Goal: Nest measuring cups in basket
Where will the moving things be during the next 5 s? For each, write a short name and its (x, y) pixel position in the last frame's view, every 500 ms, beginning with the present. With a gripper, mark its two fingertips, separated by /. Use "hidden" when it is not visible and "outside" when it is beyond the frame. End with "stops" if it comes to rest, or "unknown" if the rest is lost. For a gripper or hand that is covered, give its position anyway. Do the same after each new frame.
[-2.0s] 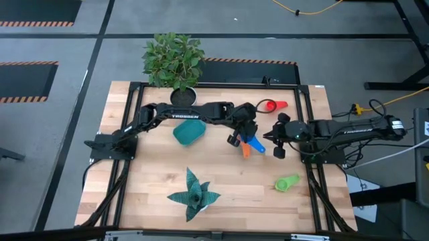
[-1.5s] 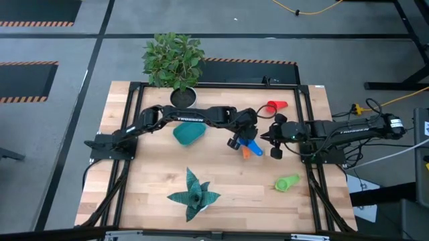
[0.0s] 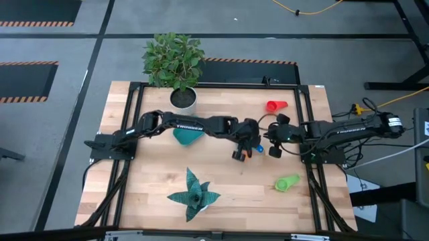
robot's left gripper: (255, 143)/(254, 146) (245, 157)/(244, 160) (240, 156)/(240, 159) (241, 153)/(241, 156) (241, 155)/(241, 158) stops
robot's right gripper: (264, 136)/(264, 135) (263, 139)/(263, 137) (256, 149)/(256, 148) (253, 154)/(252, 153) (255, 150)/(255, 149) (254, 136)/(254, 134) (256, 121)/(257, 118) (264, 103)/(269, 96) (266, 104)/(271, 99) (266, 110)/(271, 106) (267, 112)/(270, 109)

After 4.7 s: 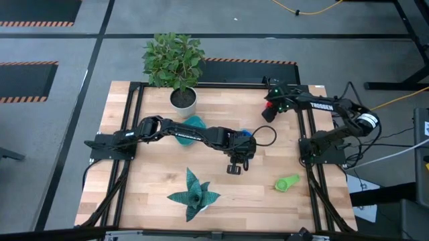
red measuring cup: (276, 106) (276, 105) (259, 100) (244, 97) (237, 96) (234, 82) (231, 85) (229, 89) stops
robot's left gripper: (244, 156)/(244, 159) (244, 156)/(244, 159) (247, 149)/(247, 152) (240, 128)/(241, 131) (237, 123)/(239, 125) (226, 112)/(227, 114) (227, 105)/(229, 107) (226, 100)/(228, 102) (226, 96)/(227, 99) (224, 93)/(226, 95) (222, 90)/(224, 91)
robot's right gripper: (267, 111)/(271, 106) (267, 109)/(268, 108) (252, 101)/(252, 100) (241, 94)/(241, 94) (237, 94)/(236, 94) (236, 72)/(236, 73) (235, 79)/(234, 79) (233, 83)/(233, 83) (233, 84)/(233, 84) (235, 83)/(234, 83) (236, 82)/(236, 82)

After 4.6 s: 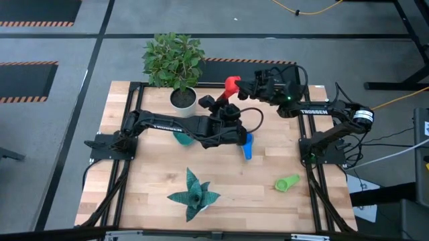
red measuring cup: (230, 88) (230, 89) (230, 90) (230, 91) (230, 92) (231, 94) (231, 96) (233, 94) (231, 92) (234, 100) (216, 104)
robot's left gripper: (223, 93)/(226, 95) (221, 89)/(224, 91) (223, 91)/(223, 91) (223, 91)/(223, 91) (224, 91)/(224, 91) (226, 95)/(226, 95) (227, 95)/(227, 95) (227, 95)/(227, 95) (227, 93)/(227, 93) (232, 106)/(232, 106) (213, 115)/(213, 115)
robot's right gripper: (236, 83)/(235, 83) (236, 83)/(235, 84) (236, 85)/(235, 85) (236, 85)/(235, 85) (236, 86)/(235, 86) (234, 92)/(233, 92) (233, 96)/(232, 95) (238, 91)/(237, 91) (241, 98)/(239, 98) (249, 100)/(248, 99) (252, 93)/(251, 92)

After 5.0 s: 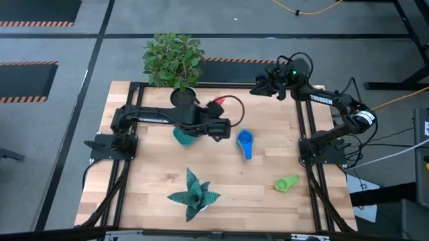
red measuring cup: (216, 104) (228, 124) (241, 143) (243, 148) (246, 152) (248, 157) (237, 149) (226, 141) (232, 140) (242, 142) (244, 142)
robot's left gripper: (213, 115)/(213, 115) (227, 136)/(227, 136) (237, 155)/(237, 155) (240, 163)/(240, 163) (252, 170)/(252, 170) (242, 166)/(242, 166) (214, 146)/(214, 146) (224, 153)/(224, 153) (242, 158)/(242, 158) (250, 153)/(250, 153) (248, 151)/(248, 151)
robot's right gripper: (252, 93)/(251, 92) (251, 95)/(250, 95) (251, 94)/(250, 93) (258, 80)/(257, 78) (271, 81)/(269, 79) (275, 81)/(273, 79) (275, 81)/(273, 79) (273, 79)/(272, 77) (268, 84)/(267, 82) (263, 91)/(261, 89) (252, 100)/(252, 98)

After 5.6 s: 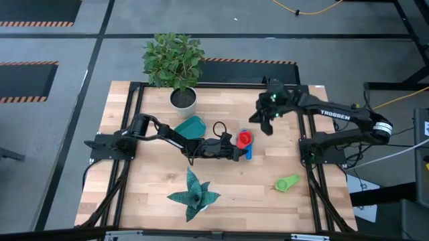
robot's left gripper: (248, 151)/(248, 151) (248, 150)/(248, 150) (248, 149)/(248, 149) (247, 149)/(248, 149) (248, 154)/(249, 154) (247, 164)/(248, 165) (244, 171)/(245, 171) (244, 176)/(244, 176) (247, 170)/(247, 170) (239, 155)/(239, 155) (232, 150)/(232, 150)
robot's right gripper: (250, 121)/(250, 119) (244, 127)/(244, 125) (244, 125)/(244, 123) (244, 125)/(245, 123) (247, 128)/(247, 126) (249, 131)/(249, 129) (252, 141)/(251, 139) (259, 152)/(259, 150) stops

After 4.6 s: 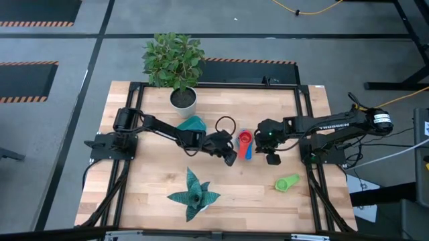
robot's right gripper: (257, 153)/(256, 151) (255, 152)/(255, 150) (253, 152)/(253, 150) (252, 152)/(252, 150) (252, 153)/(252, 151) (261, 155)/(260, 153) (262, 155)/(262, 153) (265, 158)/(264, 156) (265, 158)/(264, 157) (267, 162)/(265, 157) (272, 173)/(270, 168)

